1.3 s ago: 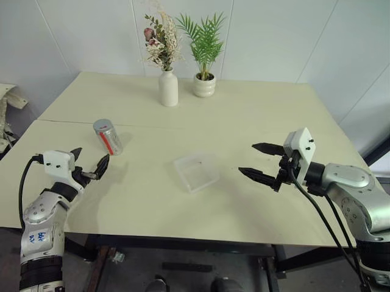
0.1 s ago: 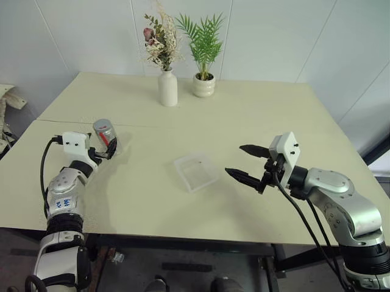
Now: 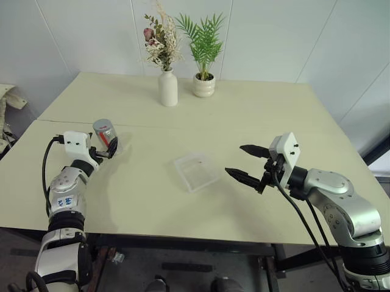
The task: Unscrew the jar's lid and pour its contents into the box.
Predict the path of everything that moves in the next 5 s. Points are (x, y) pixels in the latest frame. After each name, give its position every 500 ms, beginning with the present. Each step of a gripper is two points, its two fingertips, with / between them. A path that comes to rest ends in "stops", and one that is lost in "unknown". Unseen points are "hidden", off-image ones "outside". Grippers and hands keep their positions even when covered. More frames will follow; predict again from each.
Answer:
silver jar with red stripe: (108, 138) (113, 135) (117, 132) (130, 122) (179, 145) (195, 151) (196, 155) (196, 153) (198, 153) (202, 157) (205, 161)
grey lid with red mark: (102, 125) (107, 122) (112, 119) (125, 108) (177, 128) (195, 134) (198, 139) (197, 137) (199, 137) (203, 142) (206, 146)
left gripper: (92, 133)/(117, 137) (98, 129)/(121, 133) (105, 126)/(125, 129) (121, 115)/(138, 120) (179, 134)/(183, 146) (195, 140)/(198, 154) (198, 144)/(200, 158) (197, 142)/(200, 156) (199, 142)/(202, 156) (204, 146)/(205, 161) (207, 150)/(208, 166)
right gripper: (239, 147)/(225, 168) (240, 144)/(225, 165) (240, 141)/(224, 163) (241, 131)/(224, 153) (214, 108)/(193, 128) (199, 117)/(179, 137) (196, 119)/(175, 140) (195, 120)/(175, 140) (193, 122)/(179, 139) (193, 128)/(183, 145) (193, 133)/(187, 152)

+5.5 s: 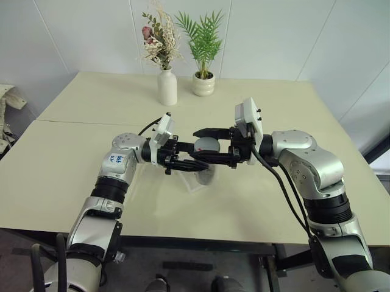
right gripper: (193, 134)/(189, 154) (191, 130)/(185, 161) (188, 128)/(182, 158) (186, 126)/(180, 156) (191, 125)/(183, 154) (209, 122)/(200, 150) (208, 123)/(199, 152) (195, 125)/(188, 154) (197, 126)/(189, 154) (210, 127)/(201, 155) (220, 128)/(210, 156)

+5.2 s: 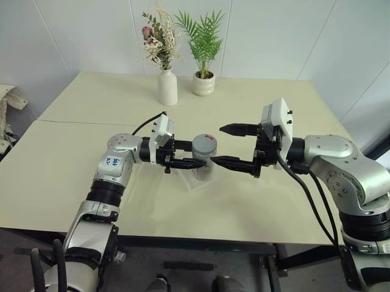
right gripper: (219, 129)/(210, 158) (202, 121)/(193, 150) (194, 125)/(188, 153) (191, 123)/(184, 152) (197, 124)/(190, 153) (212, 128)/(204, 156) (228, 129)/(218, 156) (214, 125)/(205, 155) (197, 122)/(190, 152) (198, 124)/(190, 152) (205, 123)/(197, 151)

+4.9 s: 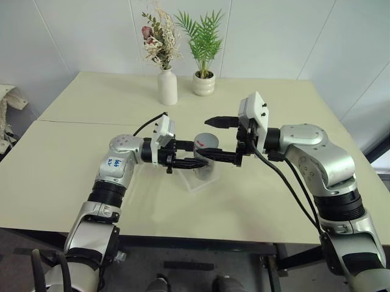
silver jar with red stripe: (205, 158) (205, 159) (204, 159) (206, 156) (206, 156) (206, 156) (207, 154) (208, 151) (208, 150) (209, 152) (210, 157)
grey lid with red mark: (206, 142) (206, 143) (205, 144) (207, 141) (207, 140) (207, 140) (208, 137) (209, 135) (209, 133) (210, 135) (213, 134)
left gripper: (207, 148)/(208, 163) (207, 148)/(208, 164) (206, 148)/(207, 164) (208, 145)/(210, 161) (208, 145)/(209, 161) (208, 145)/(209, 161) (209, 143)/(211, 159) (210, 140)/(211, 157) (209, 139)/(212, 155) (210, 141)/(213, 158) (212, 148)/(213, 163)
right gripper: (204, 122)/(196, 150) (210, 124)/(200, 152) (204, 126)/(196, 155) (199, 124)/(191, 152) (197, 127)/(192, 149) (197, 128)/(193, 148) (198, 126)/(194, 146) (198, 124)/(194, 143) (197, 122)/(193, 142) (198, 124)/(195, 145) (201, 123)/(199, 145)

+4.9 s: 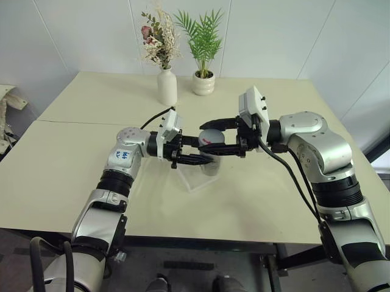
silver jar with red stripe: (210, 154) (210, 171) (210, 158) (187, 149) (165, 139) (146, 133) (160, 131) (177, 129) (193, 126) (200, 128) (205, 130)
grey lid with red mark: (211, 138) (219, 117) (235, 116) (244, 137) (253, 159) (260, 178) stops
left gripper: (211, 144)/(213, 160) (212, 161)/(211, 176) (211, 147)/(212, 162) (188, 139)/(191, 152) (165, 130)/(169, 143) (147, 124)/(152, 136) (163, 122)/(165, 139) (179, 123)/(183, 134) (192, 127)/(201, 126) (202, 128)/(205, 132) (204, 132)/(208, 138)
right gripper: (199, 128)/(197, 149) (207, 105)/(204, 130) (225, 103)/(219, 125) (239, 126)/(229, 143) (252, 149)/(238, 161) (264, 166)/(243, 176) (251, 163)/(240, 186) (244, 161)/(238, 191) (246, 157)/(238, 186) stops

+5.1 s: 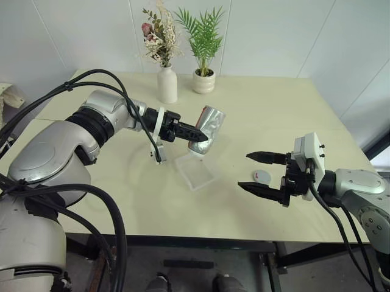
silver jar with red stripe: (206, 131) (210, 108) (208, 112) (206, 117) (203, 112) (204, 113) (170, 104) (157, 129) (159, 144) stops
left gripper: (205, 133)/(208, 139) (209, 108)/(212, 118) (207, 113)/(209, 124) (205, 117)/(208, 127) (202, 113)/(205, 123) (203, 113)/(206, 124) (167, 96)/(176, 110) (149, 123)/(163, 130) (150, 138)/(166, 146) (144, 143)/(158, 157) (133, 149)/(141, 168)
right gripper: (246, 156)/(238, 183) (245, 151)/(238, 179) (245, 153)/(238, 180) (245, 152)/(238, 180) (244, 153)/(238, 180) (242, 153)/(236, 181) (242, 152)/(236, 179) (243, 150)/(237, 178) (243, 149)/(238, 178) (246, 150)/(241, 178) (251, 151)/(246, 180)

